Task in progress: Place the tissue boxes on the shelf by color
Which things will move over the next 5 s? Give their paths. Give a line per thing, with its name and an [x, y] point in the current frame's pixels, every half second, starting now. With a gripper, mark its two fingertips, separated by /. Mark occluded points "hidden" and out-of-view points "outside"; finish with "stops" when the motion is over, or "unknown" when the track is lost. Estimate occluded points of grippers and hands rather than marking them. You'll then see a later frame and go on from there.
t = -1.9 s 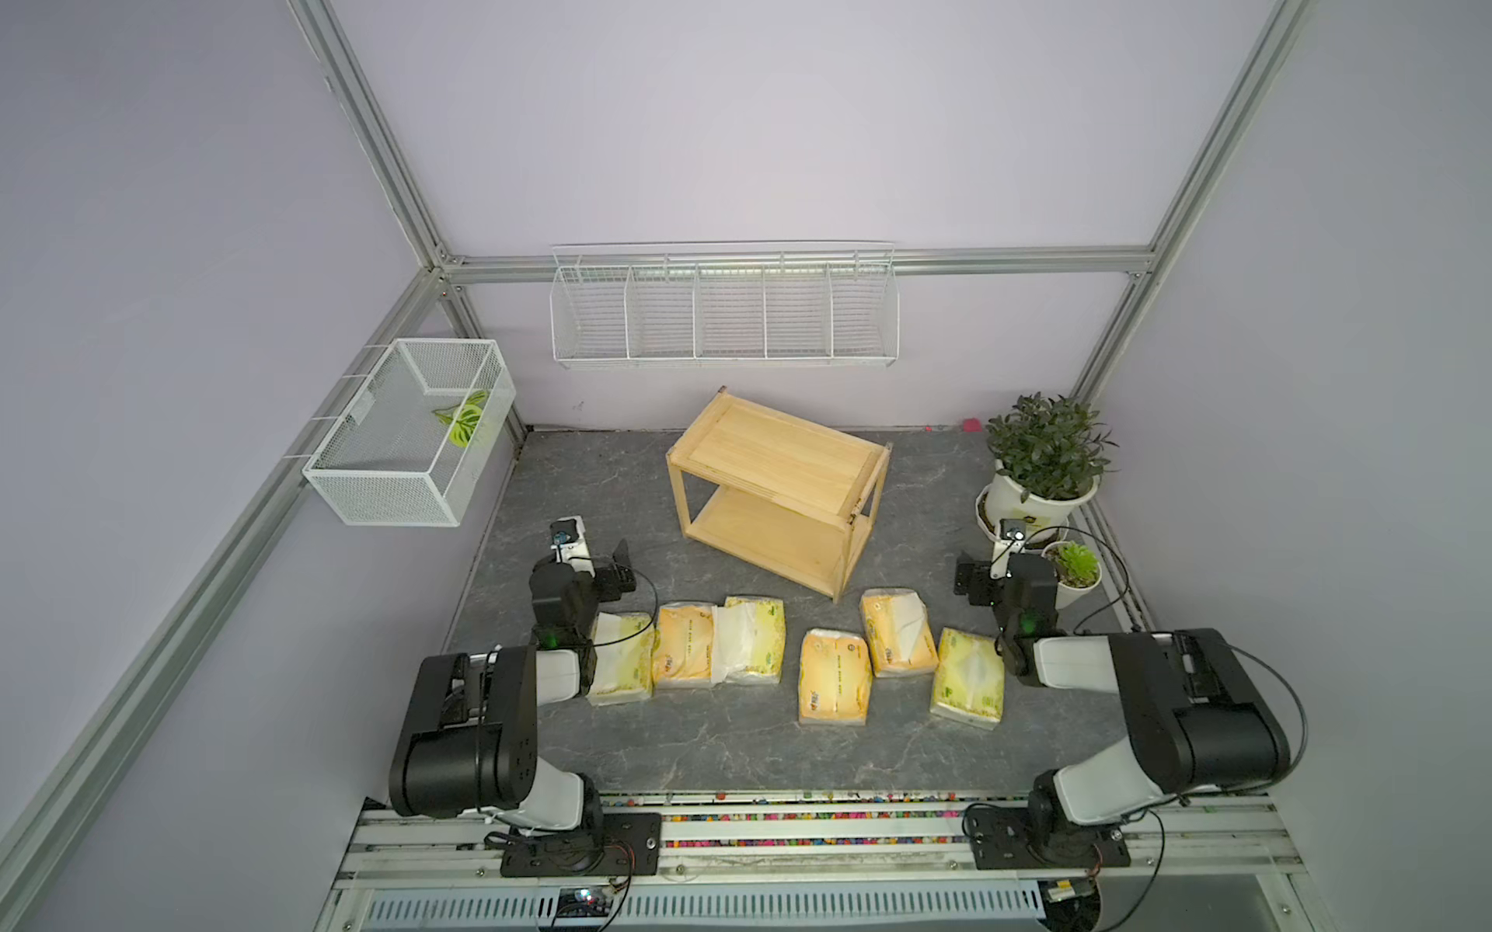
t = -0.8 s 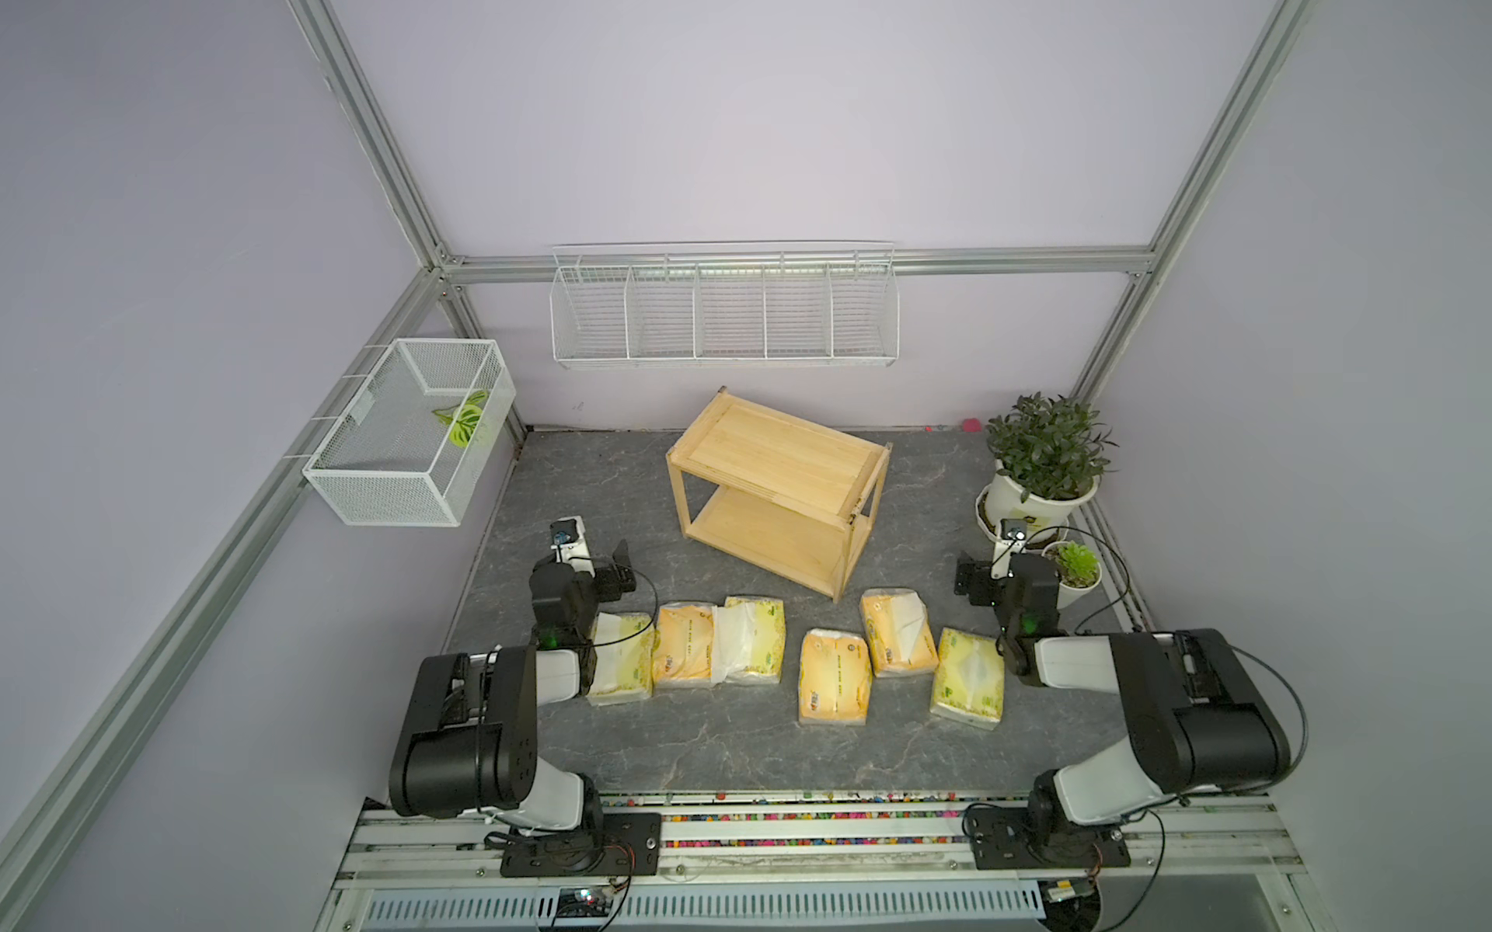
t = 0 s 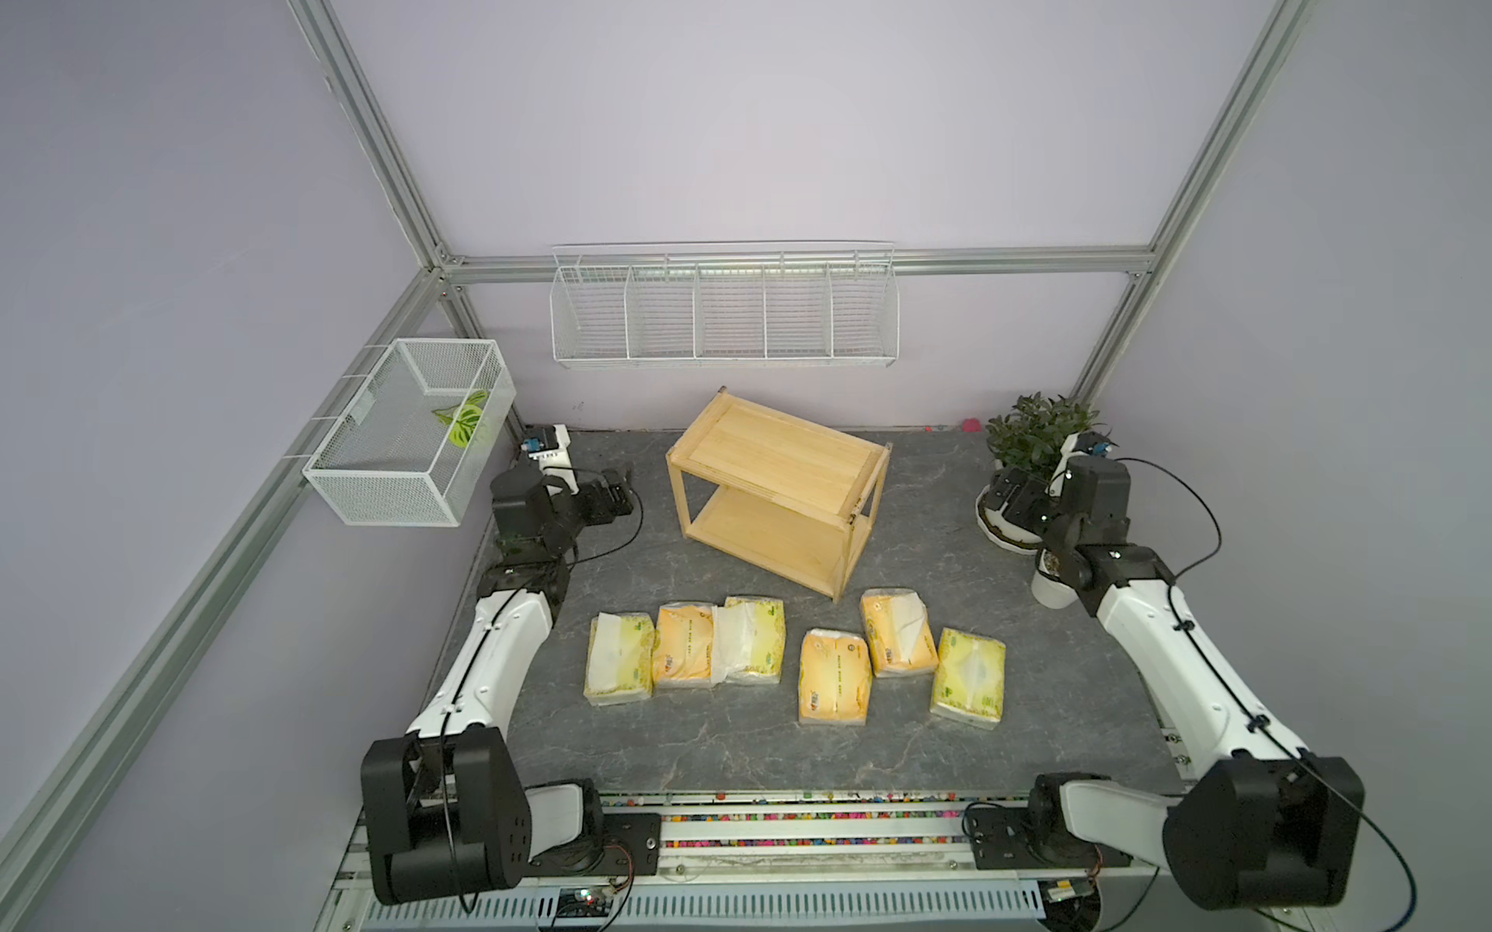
robot's left gripper: [577, 472]/[632, 464] [651, 459]/[678, 446] [676, 447]/[695, 433] [691, 460]/[711, 448] [690, 490]/[712, 480] [682, 508]/[709, 499] [616, 483]/[665, 467] [627, 514]/[681, 505] [719, 621]/[771, 621] [763, 665]/[813, 668] [778, 683]/[826, 685]
robot's right gripper: [994, 475]/[1048, 501] [921, 509]/[966, 531] [882, 498]/[923, 520] [864, 486]/[905, 508] [846, 471]/[887, 490] [836, 468]/[879, 484] [879, 454]/[927, 471] [920, 527]/[970, 543] [887, 626]/[934, 644] [873, 661]/[919, 679] [856, 686]/[900, 703]

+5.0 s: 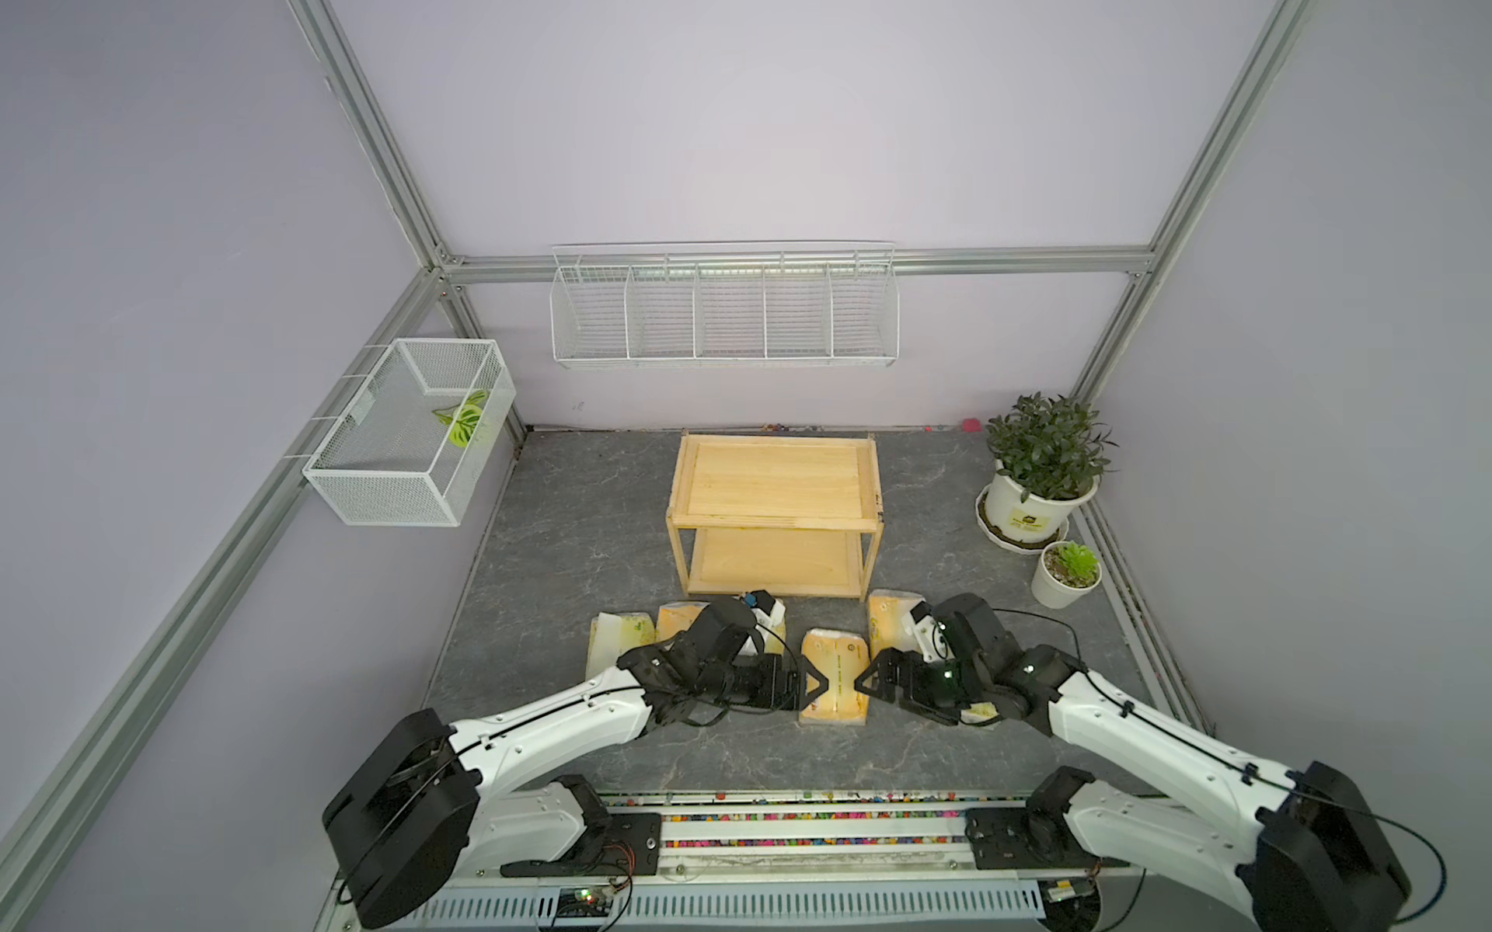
orange tissue pack: [835, 676] [835, 676] [835, 676] [833, 674] [829, 672] [826, 665] [826, 647] [800, 599] [765, 567] [739, 550] [726, 543]
robot's left gripper: [778, 683]/[826, 685] [786, 702]/[834, 704] [793, 707]/[837, 707] [798, 705]/[839, 705] [800, 707]/[841, 707] [794, 705]/[836, 706] [753, 631]/[804, 628] [642, 595]/[698, 571] [611, 589]/[667, 560] stops
robot's right gripper: [856, 686]/[900, 703] [849, 689]/[892, 711] [839, 688]/[873, 710] [833, 684]/[859, 707] [831, 682]/[850, 701] [836, 688]/[846, 698] [839, 664]/[847, 672] [810, 614]/[817, 623] [773, 581]/[780, 590] [740, 562]/[746, 570] [731, 559]/[738, 567]

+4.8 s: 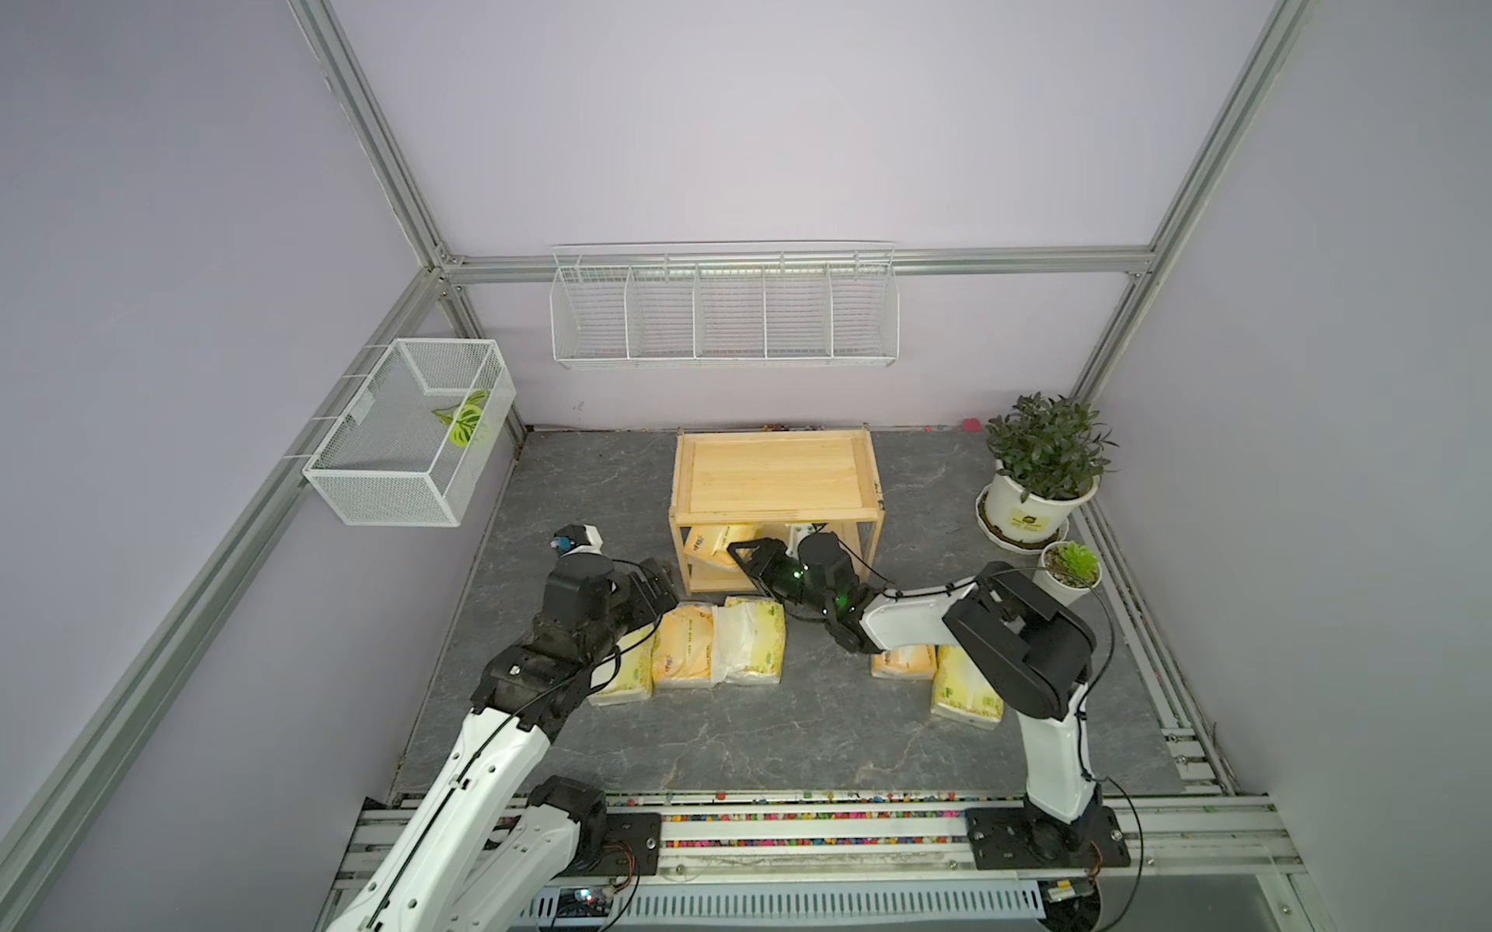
wooden two-tier shelf: [776, 508] [776, 508] [776, 508] [776, 508] [775, 506] [772, 496] [778, 500] [809, 518] [837, 531] stops
orange tissue pack: [725, 541] [728, 548] [732, 555] [730, 554] [722, 550] [720, 543] [725, 546] [750, 562] [774, 571] stops
orange tissue pack with white tissue: [902, 634] [902, 634] [902, 634] [902, 634] [902, 634] [902, 634] [902, 634] [902, 641] [902, 669] stops
robot's left gripper: [613, 594]/[669, 566] [616, 595]/[671, 567] [619, 593]/[673, 565] [621, 593]/[676, 565] [626, 598]/[679, 571] [630, 602]/[683, 576] [633, 602]/[686, 577] [669, 604]/[721, 590] [677, 600]/[729, 586] stops
robot's right gripper: [729, 546]/[736, 555] [731, 561]/[743, 573] [737, 547]/[764, 569] [738, 535]/[765, 556] [723, 533]/[749, 552] [720, 522]/[745, 539] [743, 542]/[770, 558] [812, 593]/[845, 609] [817, 611]/[856, 624] [766, 565]/[799, 578] [772, 583]/[803, 597]

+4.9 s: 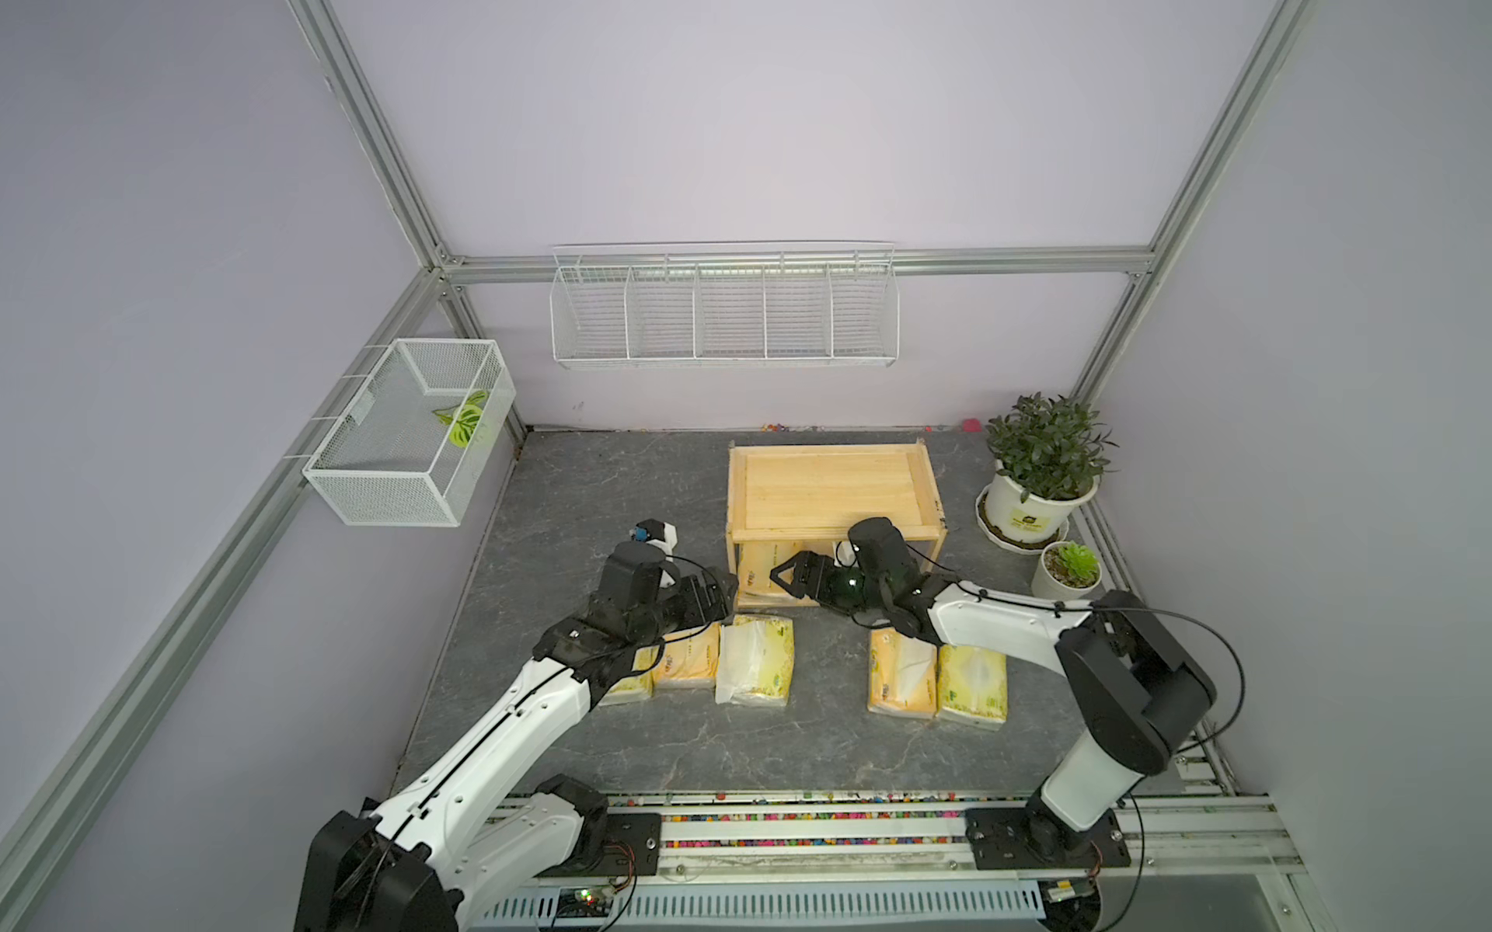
robot's left gripper: [683, 594]/[735, 580] [686, 584]/[739, 572] [699, 584]/[750, 575] [747, 599]/[798, 602] [778, 612]/[830, 618] [789, 609]/[841, 616] [800, 610]/[852, 618] [803, 614]/[854, 622] [836, 643]/[884, 655] [858, 663]/[901, 673] [873, 674]/[912, 682]
robot's right gripper: [771, 574]/[803, 589] [768, 611]/[797, 624] [797, 663]/[823, 672] [890, 683]/[932, 689] [915, 675]/[963, 690] [947, 655]/[992, 681] [916, 662]/[952, 686] [927, 664]/[968, 691] [916, 667]/[952, 694] [907, 670]/[937, 699] [902, 667]/[924, 695]

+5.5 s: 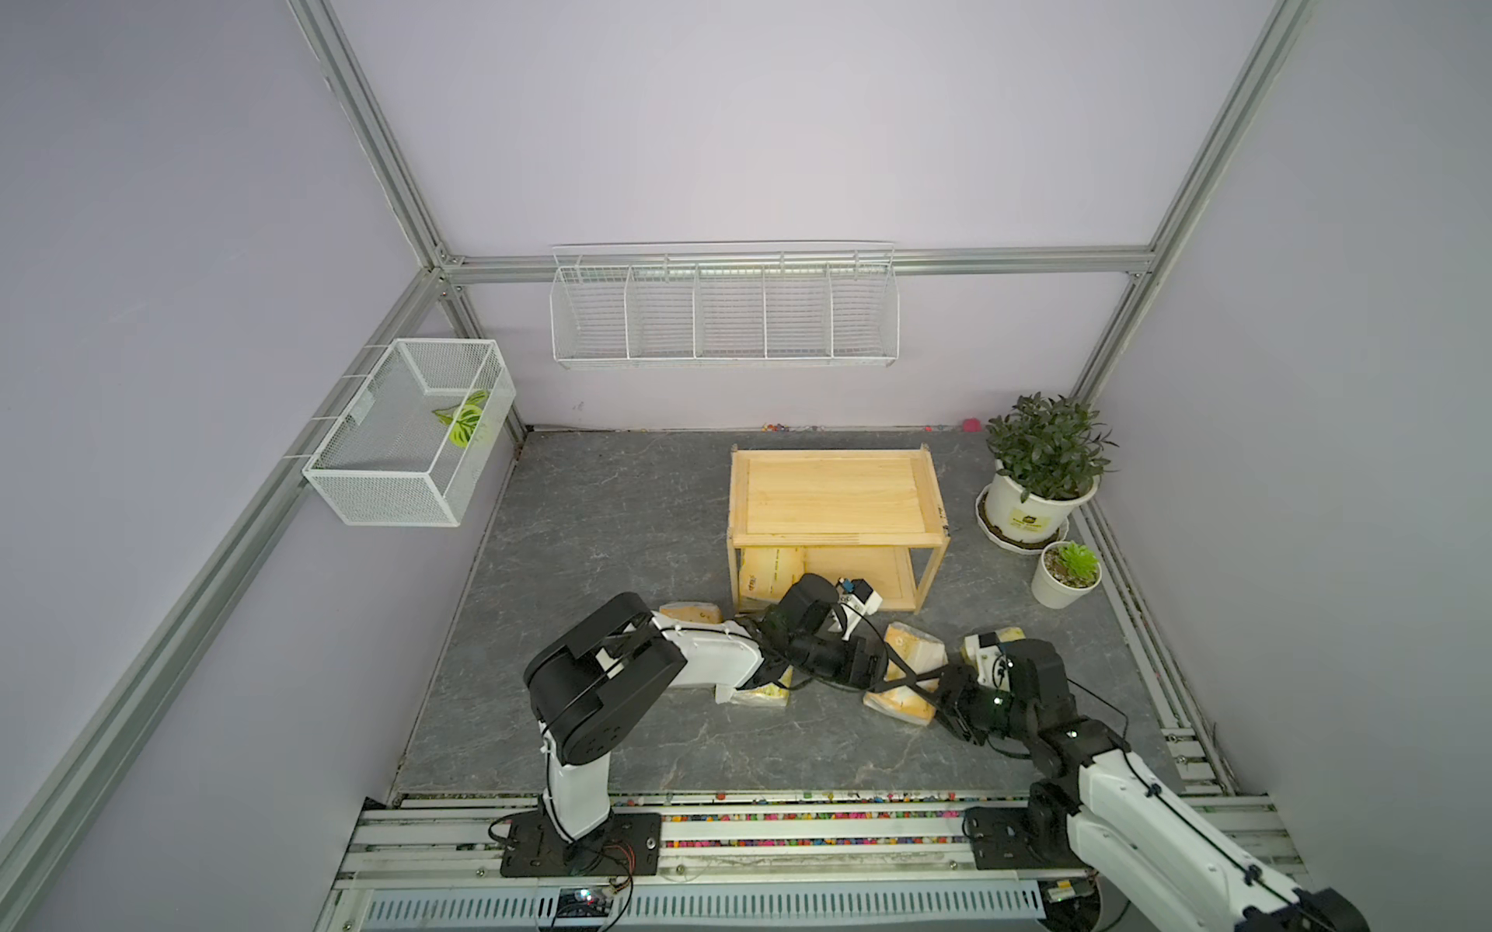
orange tissue pack with white tissue: [904, 673] [907, 676] [895, 659] [875, 623] [856, 587] [851, 587] [846, 587] [847, 588] [842, 585] [847, 595] [849, 596]
robot's left gripper: [875, 673]/[914, 680] [871, 654]/[912, 664] [791, 571]/[847, 578] [726, 566]/[786, 563] [705, 570]/[765, 564] [704, 570]/[764, 564] [704, 572]/[764, 565] [705, 571]/[765, 565] [705, 576]/[764, 569] stops
robot's right gripper: [908, 682]/[920, 700] [914, 692]/[920, 702] [903, 676]/[908, 684] [882, 642]/[891, 649] [859, 603]/[867, 609] [842, 583]/[857, 593] [844, 579]/[881, 599] [846, 589]/[886, 607] [826, 588]/[865, 602] [837, 625]/[881, 632] [836, 644]/[879, 646]

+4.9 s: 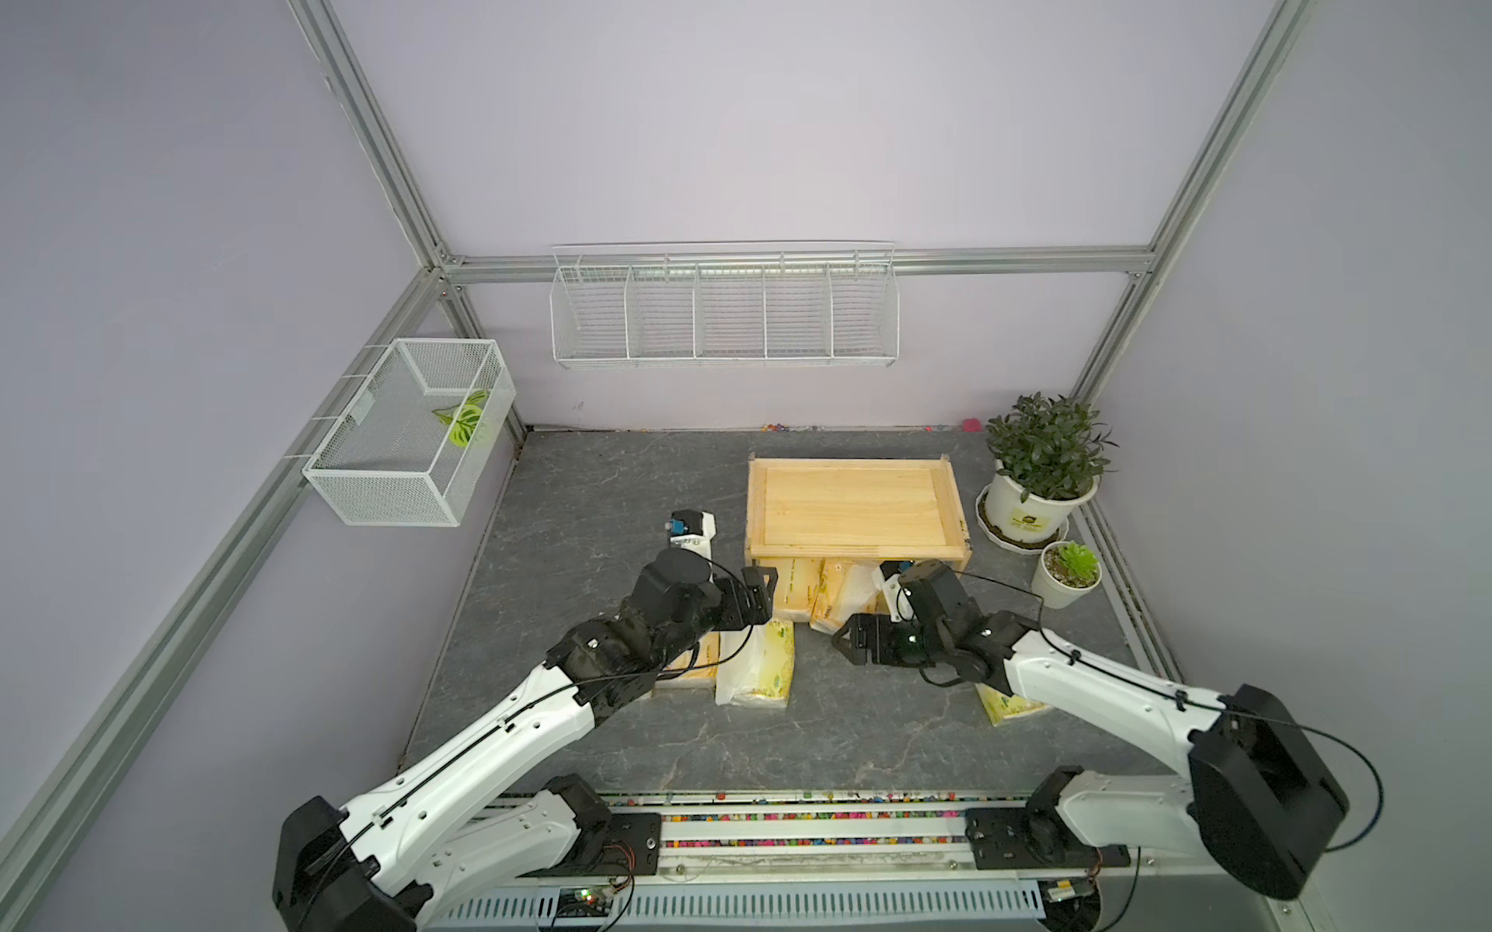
robot's left gripper: [715, 577]/[774, 572] [717, 532]/[782, 526] [695, 519]/[759, 512] [703, 524]/[766, 519] [705, 531]/[767, 527] [706, 533]/[768, 529] [679, 519]/[742, 508] [661, 535]/[722, 520] [698, 541]/[754, 530] [711, 536]/[766, 526] [715, 533]/[770, 524]
robot's right gripper: [833, 641]/[876, 644] [850, 676]/[891, 678] [854, 665]/[892, 670] [831, 647]/[867, 654] [823, 618]/[862, 625] [824, 609]/[864, 615] [830, 639]/[870, 640] [831, 660]/[873, 657] [822, 670]/[857, 665] [849, 700]/[872, 682] [932, 609]/[977, 604]

